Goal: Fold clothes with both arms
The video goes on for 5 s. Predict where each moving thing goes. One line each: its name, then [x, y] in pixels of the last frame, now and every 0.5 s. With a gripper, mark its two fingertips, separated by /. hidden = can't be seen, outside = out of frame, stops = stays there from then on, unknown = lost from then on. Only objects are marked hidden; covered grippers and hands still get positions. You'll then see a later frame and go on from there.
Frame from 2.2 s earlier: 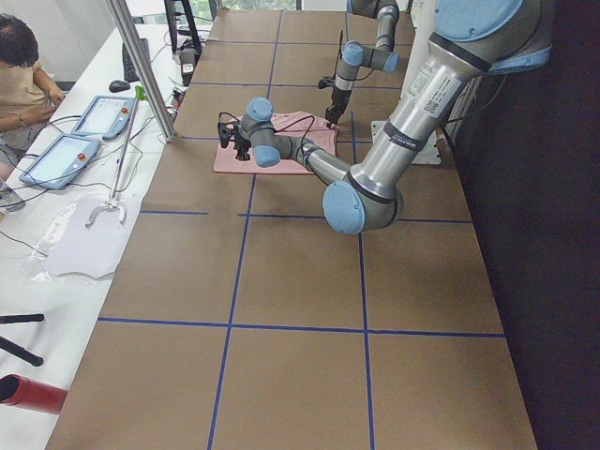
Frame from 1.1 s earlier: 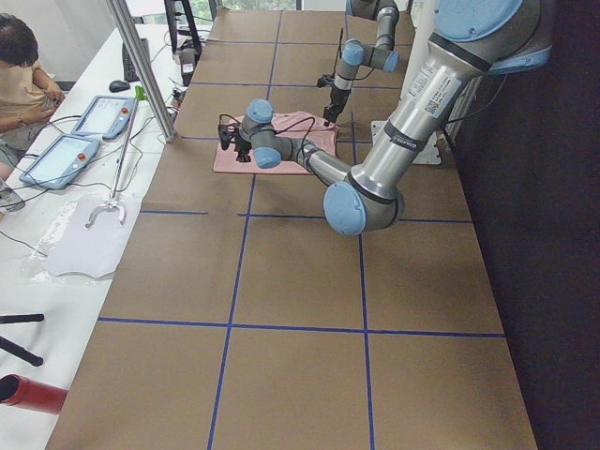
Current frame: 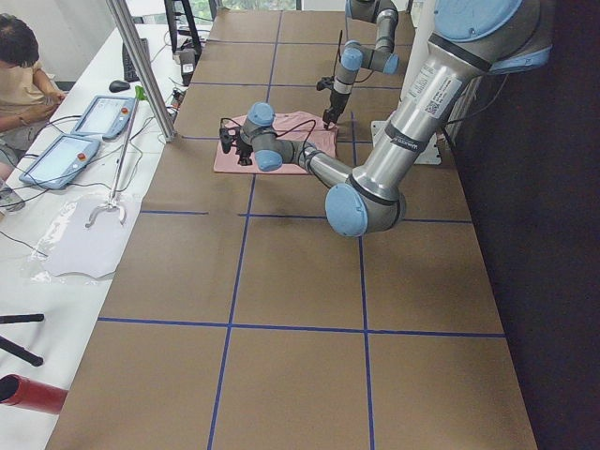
robot's left gripper: [240, 163]/[238, 155] [240, 163]/[238, 155] [240, 164]/[238, 155] [243, 161]/[240, 152] [281, 160]/[278, 151] [322, 166]/[317, 157] [336, 172]/[330, 164] [336, 174]/[331, 166] [336, 175]/[331, 167] [336, 174]/[331, 168] [334, 167]/[334, 167]

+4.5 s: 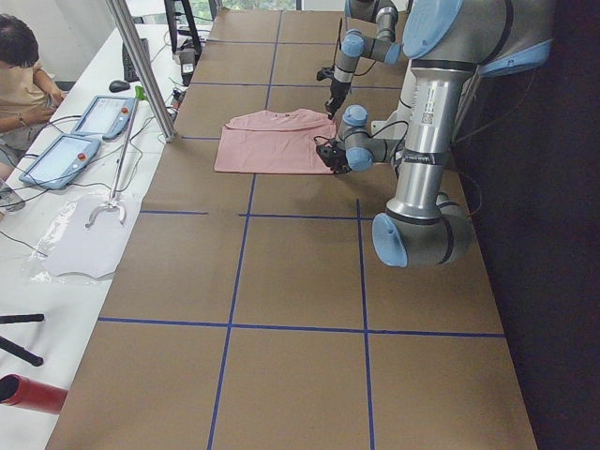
pink shirt: [277, 143] [283, 140] [290, 137] [287, 137] [280, 138] [276, 139] stops
robot's left gripper: [336, 174]/[331, 168] [334, 167]/[334, 167] [340, 144]/[340, 144] [300, 126]/[300, 126] [269, 137]/[269, 137] [261, 144]/[261, 143] [234, 165]/[233, 160] [229, 171]/[228, 151] [202, 209]/[213, 189] [180, 258]/[199, 234] [199, 293]/[217, 263]
robot's right gripper: [330, 120]/[330, 120] [329, 120]/[330, 119] [339, 105]/[339, 105] [314, 91]/[315, 90] [280, 95]/[280, 95] [270, 101]/[270, 101] [238, 108]/[242, 106] [228, 87]/[239, 82] [236, 55]/[242, 49] [249, 17]/[251, 10] [270, 8]/[271, 0]

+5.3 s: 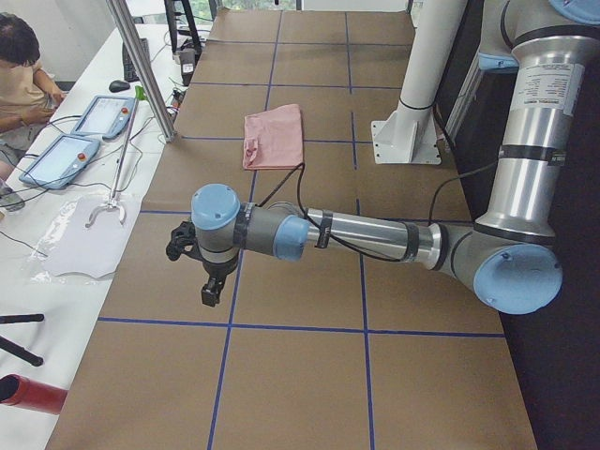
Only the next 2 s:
robot's left gripper: [216, 300]/[231, 269] [244, 301]/[256, 269] [253, 305]/[263, 273] [255, 302]/[265, 271] [254, 296]/[266, 265]

